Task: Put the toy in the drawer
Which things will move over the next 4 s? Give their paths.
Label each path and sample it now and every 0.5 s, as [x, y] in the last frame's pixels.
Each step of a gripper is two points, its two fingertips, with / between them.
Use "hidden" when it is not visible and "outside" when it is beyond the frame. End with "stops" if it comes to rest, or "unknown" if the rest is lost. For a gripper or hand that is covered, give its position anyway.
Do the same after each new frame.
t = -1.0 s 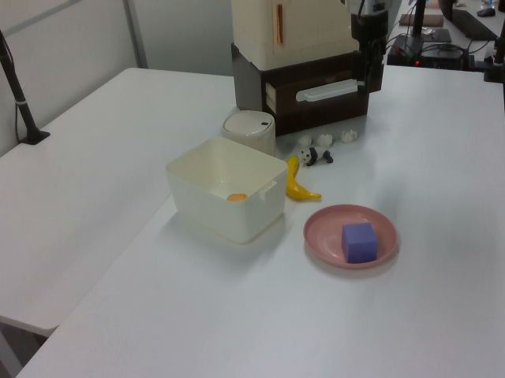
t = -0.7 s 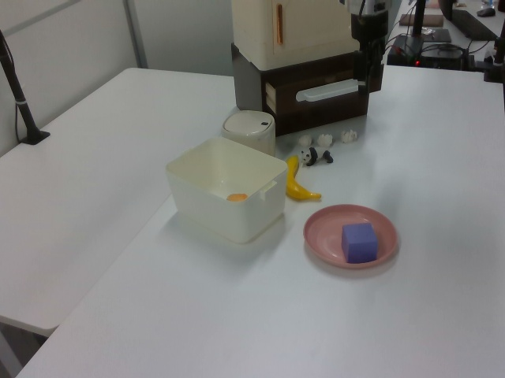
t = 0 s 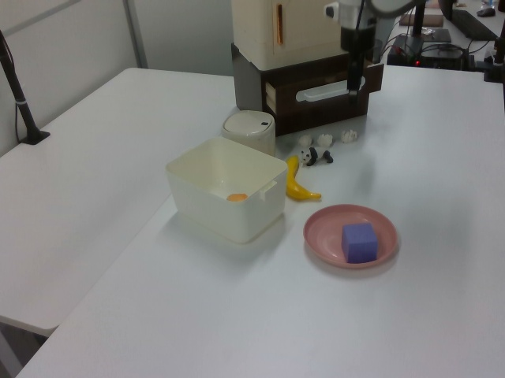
panda toy: [316, 156] [316, 156] [316, 156] [315, 142] [334, 86] [327, 55] [326, 70] [325, 82] [325, 82]
gripper: [357, 85]/[354, 102] [335, 122]/[334, 139] [323, 150]/[323, 164] [320, 140]/[322, 149] [341, 85]/[344, 92] [331, 51]/[332, 60] [332, 64]/[333, 76] [325, 60]/[323, 78] [358, 76]/[347, 91]

